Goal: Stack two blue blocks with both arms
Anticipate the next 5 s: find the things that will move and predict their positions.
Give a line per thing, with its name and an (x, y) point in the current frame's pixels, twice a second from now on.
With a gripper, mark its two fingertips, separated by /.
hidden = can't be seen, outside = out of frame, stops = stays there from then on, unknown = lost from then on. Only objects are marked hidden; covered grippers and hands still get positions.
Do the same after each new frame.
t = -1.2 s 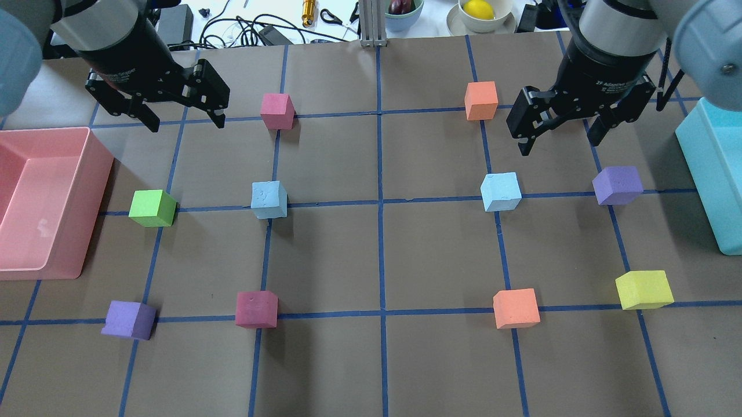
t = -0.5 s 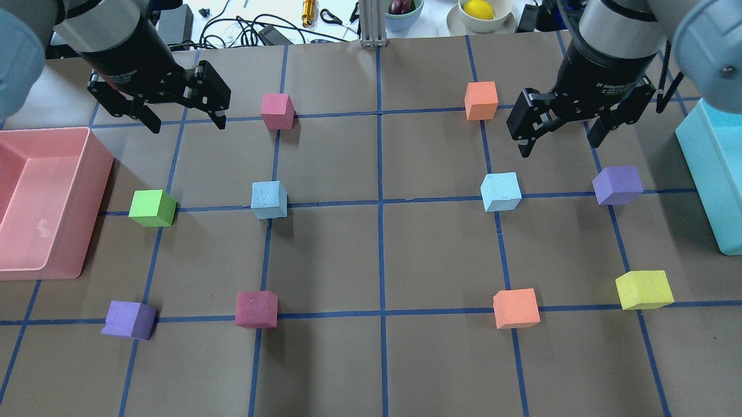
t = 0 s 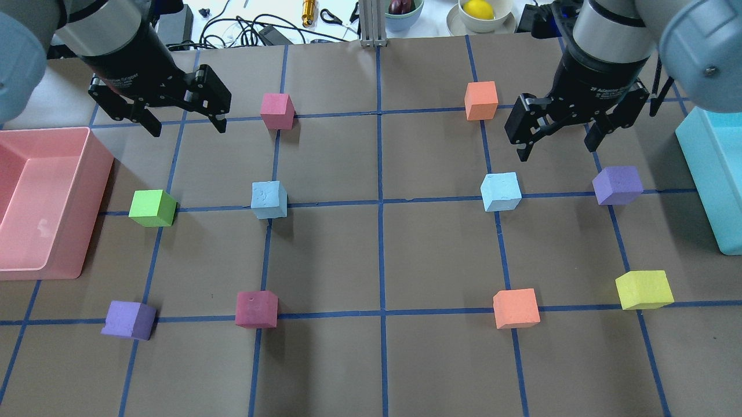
light blue block: (501, 191) (501, 191) (501, 191) (501, 191) (498, 186) (473, 173) (417, 164) (385, 173) (379, 183) (380, 186) (381, 188)
light blue block: (269, 199) (269, 199) (269, 199) (269, 199) (269, 199) (269, 199) (269, 199) (269, 199) (269, 194) (268, 180) (267, 165)
robot's left gripper: (163, 133)/(222, 128) (164, 134)/(223, 130) (168, 138)/(226, 134) (194, 164)/(246, 160) (226, 186)/(270, 182) (240, 192)/(281, 189) (249, 198)/(288, 196) (256, 196)/(285, 194) (259, 194)/(280, 193) (256, 182)/(277, 181) (256, 162)/(277, 161)
robot's right gripper: (522, 157)/(584, 148) (504, 162)/(556, 156) (486, 167)/(529, 162) (480, 196)/(521, 191) (483, 198)/(513, 193) (464, 175)/(489, 172) (399, 164)/(424, 163) (373, 176)/(396, 175) (367, 187)/(391, 186) (368, 195)/(398, 193) (371, 184)/(412, 185)

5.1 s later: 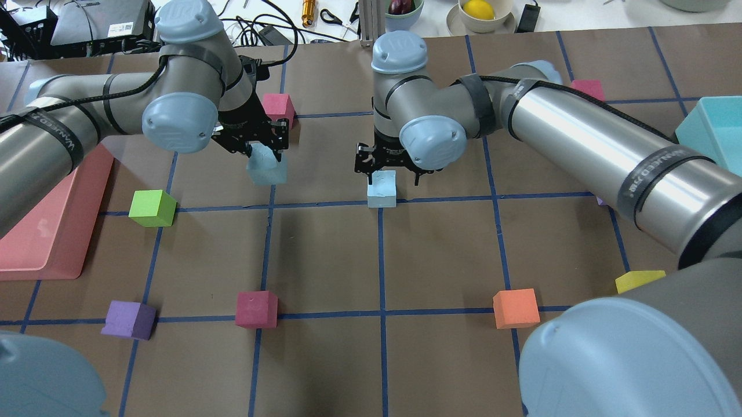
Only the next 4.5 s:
light blue block: (267, 163) (317, 157) (367, 167) (379, 172) stops
robot's left gripper: (258, 160)/(280, 158) (304, 152)/(327, 149) (359, 165)/(381, 161) (370, 169)/(392, 165) (367, 176)/(397, 171) (360, 161)/(403, 154) (274, 117)/(323, 115) (181, 131)/(240, 130) (139, 134)/(201, 131) (141, 131)/(202, 127)
robot's right gripper: (375, 180)/(417, 181) (440, 134)/(489, 138) (511, 132)/(568, 132) (531, 125)/(592, 124) (533, 132)/(596, 131) (529, 135)/(592, 133) stops

